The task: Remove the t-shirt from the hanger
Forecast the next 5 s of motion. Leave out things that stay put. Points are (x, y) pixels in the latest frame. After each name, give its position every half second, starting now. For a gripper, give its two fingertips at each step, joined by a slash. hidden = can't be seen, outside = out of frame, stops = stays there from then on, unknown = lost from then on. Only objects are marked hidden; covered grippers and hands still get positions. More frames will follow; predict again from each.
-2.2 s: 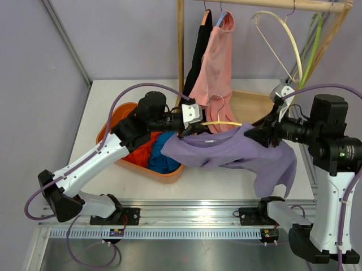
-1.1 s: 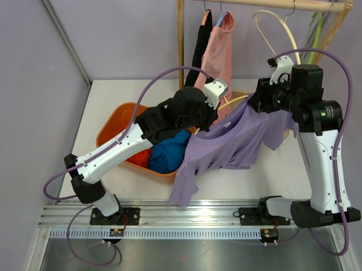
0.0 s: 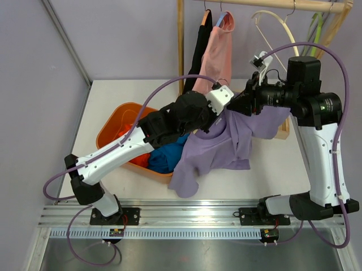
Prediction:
purple t-shirt: (223, 145) (220, 145) (225, 149) (233, 153) (235, 163) (236, 172) (236, 171) (236, 170) (236, 168) (234, 159) (225, 137)
yellow hanger: (231, 115) (226, 121) (232, 128) (247, 127) (246, 144) (244, 161) (244, 161) (245, 161) (246, 159) (243, 148) (228, 118)
robot's left gripper: (217, 114)/(217, 115) (205, 120)/(206, 121) (208, 119)/(209, 120) (211, 94)/(221, 109) (211, 100)/(225, 113) (226, 133)/(237, 145) (222, 153)/(240, 151) (231, 158)/(248, 148) (244, 161)/(245, 160) (249, 147)/(249, 147) (243, 125)/(243, 124)
robot's right gripper: (227, 106)/(230, 102) (233, 116)/(239, 93) (230, 125)/(231, 113) (253, 129)/(260, 118) (262, 118)/(262, 118) (259, 137)/(265, 135) (257, 138)/(269, 137) (256, 135)/(267, 136) (258, 130)/(269, 131) (268, 110)/(281, 109) (266, 103)/(278, 102)

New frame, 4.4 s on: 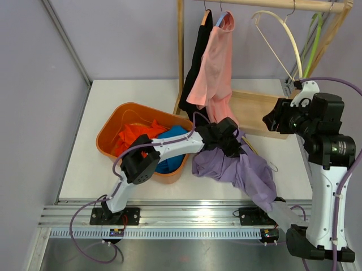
purple t-shirt: (236, 165) (228, 144) (219, 122) (216, 112) (215, 106) (219, 108) (228, 115) (235, 124) (238, 131) (238, 133) (238, 135)
yellow hanger: (248, 157) (232, 126) (216, 95) (215, 84) (214, 76) (223, 82) (239, 97) (245, 107) (247, 112) (246, 115) (245, 118)
robot's left gripper: (245, 155)/(245, 154) (248, 129)/(248, 129) (221, 101)/(221, 101) (221, 90)/(221, 90) (224, 82)/(224, 82) (212, 87)/(213, 87) (190, 99)/(204, 99) (181, 80)/(202, 76) (194, 104)/(212, 103) (203, 101)/(206, 101) (199, 108)/(202, 108)
robot's right gripper: (264, 118)/(276, 118) (269, 103)/(282, 102) (245, 116)/(255, 117) (230, 108)/(236, 109) (223, 105)/(225, 104) (236, 94)/(237, 93) (258, 101)/(259, 100) (265, 108)/(266, 107) (266, 111)/(267, 110) (267, 115)/(268, 114) (263, 118)/(264, 117)

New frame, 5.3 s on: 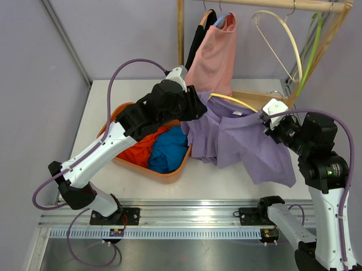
purple t-shirt: (238, 137) (240, 139) (240, 140) (240, 142) (239, 145) (243, 146) (242, 150) (237, 151) (235, 151) (231, 146) (228, 140)
yellow hanger: (245, 119) (246, 123) (246, 123) (246, 124) (244, 124) (244, 121) (233, 139) (224, 142) (223, 140) (224, 134) (223, 127)
robot's left gripper: (197, 109)/(205, 108) (196, 106)/(202, 105) (199, 102)/(199, 102) (189, 103)/(189, 103) (175, 116)/(175, 116) (187, 108)/(199, 116) (195, 104)/(201, 124) (209, 127)/(217, 143) (213, 138)/(213, 138) (213, 130)/(214, 131) (212, 122)/(213, 123)
robot's right gripper: (264, 119)/(265, 118) (264, 121)/(265, 120) (264, 122)/(265, 121) (265, 123)/(266, 122) (264, 123)/(265, 122) (267, 119)/(268, 118) (247, 127)/(247, 126) (236, 128)/(236, 127) (236, 126)/(236, 125) (235, 126)/(240, 112) (229, 122)/(241, 111)

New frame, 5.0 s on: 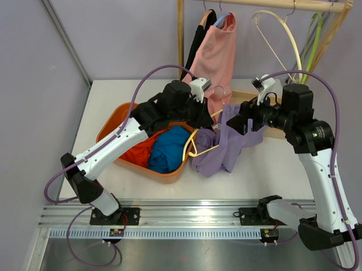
purple t-shirt: (227, 139) (229, 134) (229, 135) (229, 147) (229, 151) stops
yellow hanger: (223, 127) (220, 125) (212, 124) (204, 118) (203, 124) (206, 135) (206, 135) (220, 127) (238, 90) (261, 69) (270, 51)
robot's left gripper: (212, 122)/(213, 122) (214, 119)/(215, 119) (191, 125)/(192, 125) (178, 116)/(178, 116) (186, 122)/(186, 123) (188, 129)/(188, 129) (188, 126)/(188, 127) (164, 83)/(181, 109) (116, 78)/(144, 95) (136, 88)/(160, 105) (144, 93)/(166, 111)
robot's right gripper: (228, 122)/(240, 113) (228, 114)/(228, 114) (269, 98)/(269, 98) (250, 131)/(254, 128) (249, 133)/(256, 108) (229, 141)/(228, 121) (227, 137)/(227, 135) (238, 138)/(239, 136) (266, 102)/(268, 101) (271, 85)/(273, 85) (272, 56)/(274, 56)

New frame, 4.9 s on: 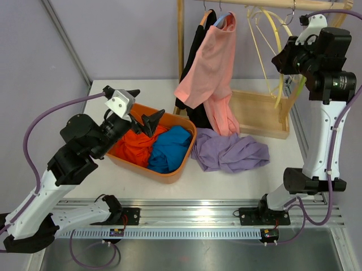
purple t-shirt: (229, 151) (229, 151) (229, 151) (229, 151) (229, 151) (229, 151) (226, 149) (190, 127) (153, 104) (158, 132) (158, 137)
yellow hanger: (271, 52) (263, 46) (265, 43) (268, 43) (269, 44) (272, 45) (274, 46) (274, 47) (273, 48) (271, 46) (269, 44)
green hanger: (311, 51) (311, 51) (311, 51) (311, 51) (311, 51) (311, 51) (310, 51) (309, 50) (307, 50) (304, 49) (303, 48)
robot's left gripper: (142, 92)/(165, 110) (150, 95)/(172, 113) (153, 96)/(174, 113) (158, 99)/(178, 116) (189, 117)/(204, 132) (220, 146)/(230, 164) (218, 160)/(218, 160) (211, 115)/(211, 115) (143, 83)/(144, 83) (155, 131)/(155, 132) (157, 140)/(173, 143)
robot's right gripper: (275, 60)/(277, 60) (267, 52)/(268, 51) (268, 47)/(270, 46) (271, 46)/(273, 46) (265, 53)/(288, 48) (270, 87)/(295, 77) (262, 105)/(284, 97) (262, 106)/(284, 98) (259, 106)/(279, 97) (258, 103)/(280, 90) (253, 88)/(268, 75)

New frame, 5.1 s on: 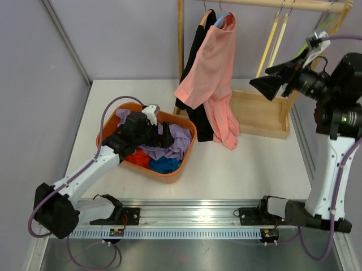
pink t-shirt: (212, 79) (212, 79) (213, 79) (222, 80) (231, 76) (230, 76) (231, 76) (234, 75) (239, 73) (244, 73) (249, 72)
light blue hanger: (221, 24) (221, 24) (221, 24) (225, 24) (233, 25) (233, 24) (234, 23) (236, 23) (242, 22) (250, 21) (258, 21)
green hanger: (303, 48) (304, 48) (304, 48) (305, 49) (306, 49) (308, 49) (310, 48) (313, 47) (317, 46) (318, 43) (318, 40)
robot's left gripper: (157, 138)/(174, 140) (144, 122)/(163, 127) (138, 124)/(157, 128) (139, 124)/(158, 128) (140, 121)/(159, 126) (142, 120)/(161, 124) (145, 115)/(163, 120) (150, 113)/(167, 119) (150, 112)/(167, 118) (151, 112)/(168, 119) (153, 110)/(170, 120)
robot's right gripper: (250, 81)/(265, 70) (207, 54)/(226, 52) (203, 31)/(221, 34) (215, 38)/(227, 40) (236, 39)/(241, 40) (236, 38)/(237, 38) (237, 35)/(238, 35) (240, 33)/(241, 33) (246, 29)/(247, 30) (257, 24)/(258, 24) (262, 40)/(262, 40)

